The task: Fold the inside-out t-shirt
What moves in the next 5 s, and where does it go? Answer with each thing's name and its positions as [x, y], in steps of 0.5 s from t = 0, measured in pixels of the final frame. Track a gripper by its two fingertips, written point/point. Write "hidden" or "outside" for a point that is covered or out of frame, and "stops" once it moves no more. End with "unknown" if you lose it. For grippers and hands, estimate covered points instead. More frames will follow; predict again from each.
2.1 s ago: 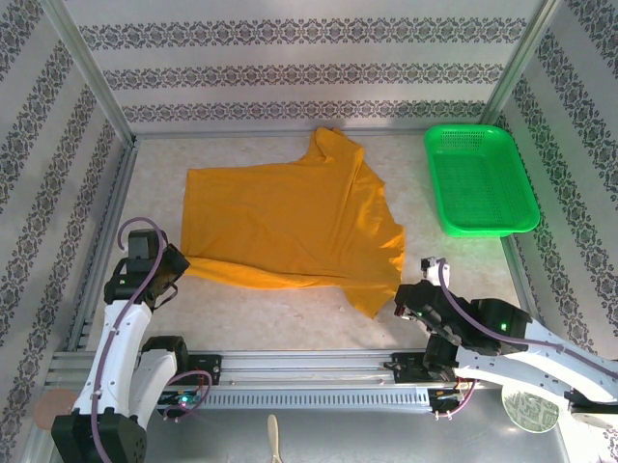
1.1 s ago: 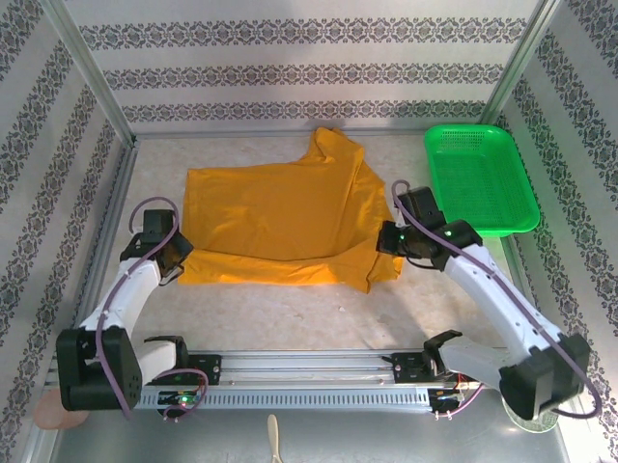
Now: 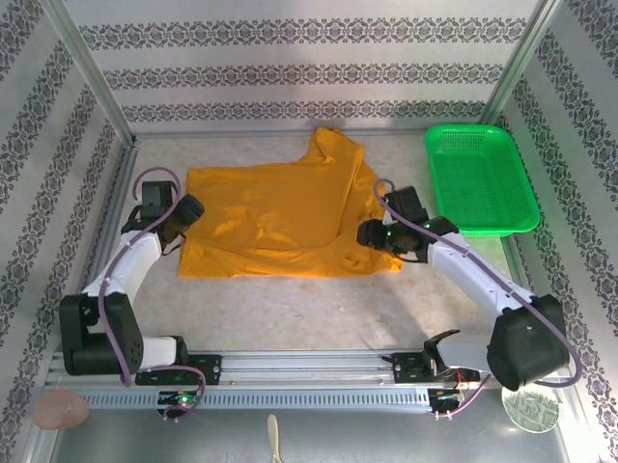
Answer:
robot's left gripper: [177, 225]/[196, 208] [194, 260]/[213, 243] [194, 259]/[213, 242] [197, 262]/[216, 245] [198, 262]/[217, 245] [198, 260]/[217, 243] stops
robot's right gripper: [362, 235]/[378, 239] [361, 253]/[375, 256] [362, 246]/[363, 246] [328, 211]/[335, 213] [364, 214]/[376, 218] [363, 223]/[370, 226] [364, 223]/[371, 224] [371, 214]/[372, 214] [381, 188]/[381, 189] [371, 203]/[383, 207] [375, 209]/[376, 209]

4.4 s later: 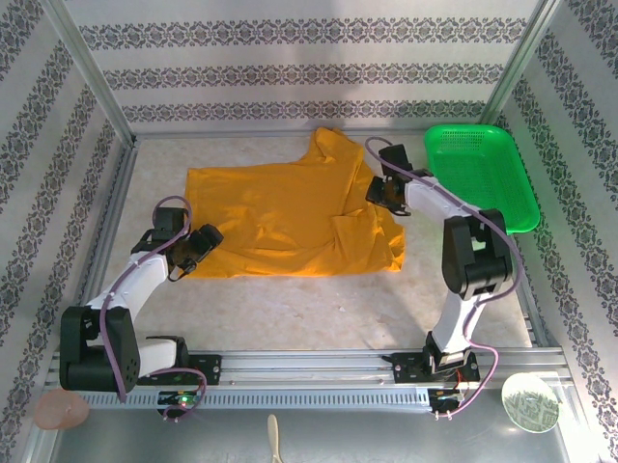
robot's left gripper: [200, 257]/[218, 239] [201, 256]/[219, 238] [200, 255]/[219, 237] [191, 242]/[210, 227] [193, 250]/[208, 239] [184, 236]/[185, 235] [178, 235]/[178, 235] [176, 225]/[191, 214] [184, 239]/[202, 223] [202, 263]/[217, 247] [193, 262]/[209, 245]
robot's right gripper: [374, 196]/[386, 201] [375, 210]/[375, 210] [396, 185]/[397, 185] [390, 202]/[390, 203] [388, 202]/[388, 202] [401, 192]/[401, 193] [401, 190]/[401, 190] [385, 184]/[397, 190] [394, 231]/[410, 239] [390, 243]/[395, 245] [407, 250]/[407, 250]

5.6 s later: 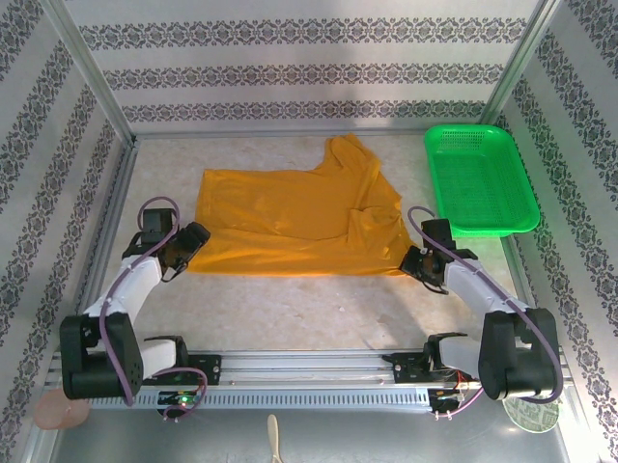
orange t-shirt: [304, 217] [309, 226] [310, 227] [310, 228] [311, 229] [310, 228] [309, 228] [308, 228] [303, 245] [300, 249] [304, 254]
robot's left gripper: [188, 254]/[204, 236] [193, 271]/[208, 251] [181, 277]/[196, 254] [213, 255]/[230, 238] [218, 252]/[235, 236] [214, 256]/[232, 240] [208, 246]/[227, 229] [212, 256]/[232, 238] [200, 281]/[218, 260] [191, 266]/[212, 243] [206, 266]/[228, 245]
robot's right gripper: [411, 267]/[412, 267] [415, 278]/[416, 279] [412, 250]/[425, 258] [394, 224]/[407, 227] [401, 228]/[402, 228] [413, 218]/[413, 218] [399, 216]/[408, 222] [388, 264]/[398, 272] [398, 283]/[407, 296] [397, 261]/[407, 273] [370, 253]/[381, 263]

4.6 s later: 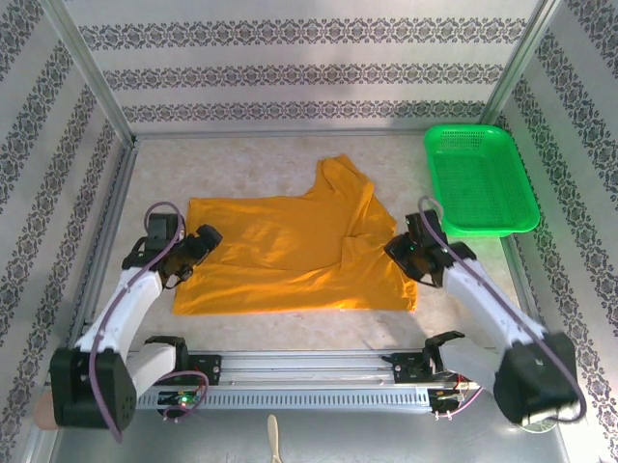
orange t-shirt: [299, 249] [305, 256] [310, 262] [314, 266] [314, 266] [313, 266] [313, 266] [312, 266] [312, 266] [318, 249] [316, 252]
robot's left gripper: [197, 262]/[217, 240] [206, 272]/[228, 251] [201, 297]/[222, 273] [193, 236]/[219, 215] [204, 213]/[220, 207] [215, 210]/[216, 210] [213, 204]/[213, 204] [213, 206]/[213, 206] [211, 208]/[212, 208] [209, 211]/[210, 211] [214, 200]/[214, 200]
robot's right gripper: [391, 250]/[401, 261] [376, 265]/[386, 275] [396, 287]/[403, 302] [388, 191]/[401, 201] [371, 166]/[383, 172] [368, 165]/[380, 171] [366, 170]/[375, 173] [362, 172]/[369, 174] [370, 178]/[371, 178] [385, 156]/[386, 157] [378, 165]/[378, 165]

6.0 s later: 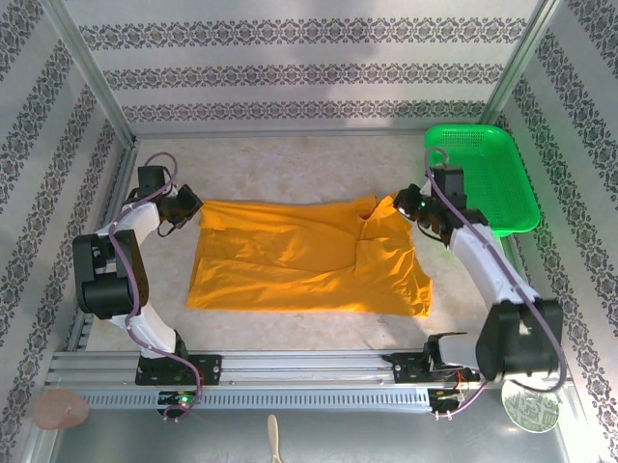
robot's left gripper: [200, 205]/[201, 205] [195, 224]/[198, 221] [183, 212]/[194, 198] [196, 222]/[210, 208] [193, 234]/[209, 220] [193, 234]/[210, 221] [192, 228]/[209, 216] [196, 224]/[207, 217] [199, 245]/[210, 237] [195, 255]/[212, 242] [201, 262]/[214, 251]
robot's right gripper: [398, 199]/[398, 200] [389, 259]/[399, 266] [384, 230]/[395, 237] [347, 232]/[361, 234] [351, 251]/[368, 252] [353, 258]/[362, 257] [367, 254]/[367, 254] [370, 261]/[370, 261] [376, 260]/[377, 260] [376, 265]/[376, 265] [375, 266]/[376, 266]

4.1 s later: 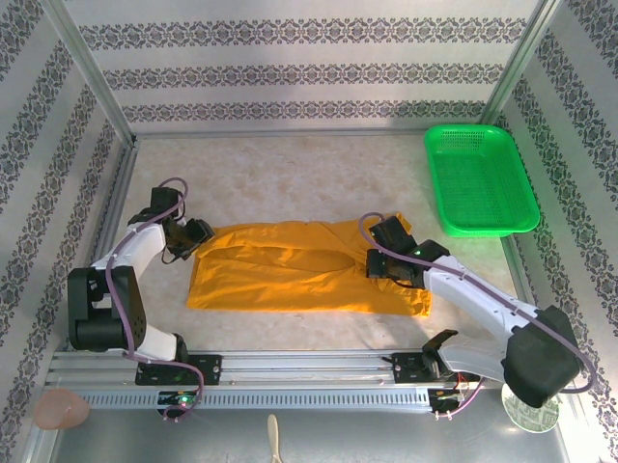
robot's left gripper: [198, 248]/[210, 238] [197, 257]/[213, 244] [203, 262]/[213, 253] [203, 224]/[203, 224] [201, 249]/[204, 247] [207, 206]/[219, 199] [234, 240]/[244, 233] [224, 233]/[234, 226] [219, 245]/[229, 238] [207, 228]/[218, 220] [277, 224]/[289, 219]
robot's right gripper: [376, 263]/[377, 263] [376, 266]/[376, 266] [375, 266]/[376, 266] [381, 260]/[382, 260] [384, 274]/[391, 275] [376, 243]/[377, 243] [366, 264]/[371, 267] [371, 252]/[377, 257] [360, 273]/[364, 278] [398, 235]/[407, 246] [394, 249]/[412, 265]

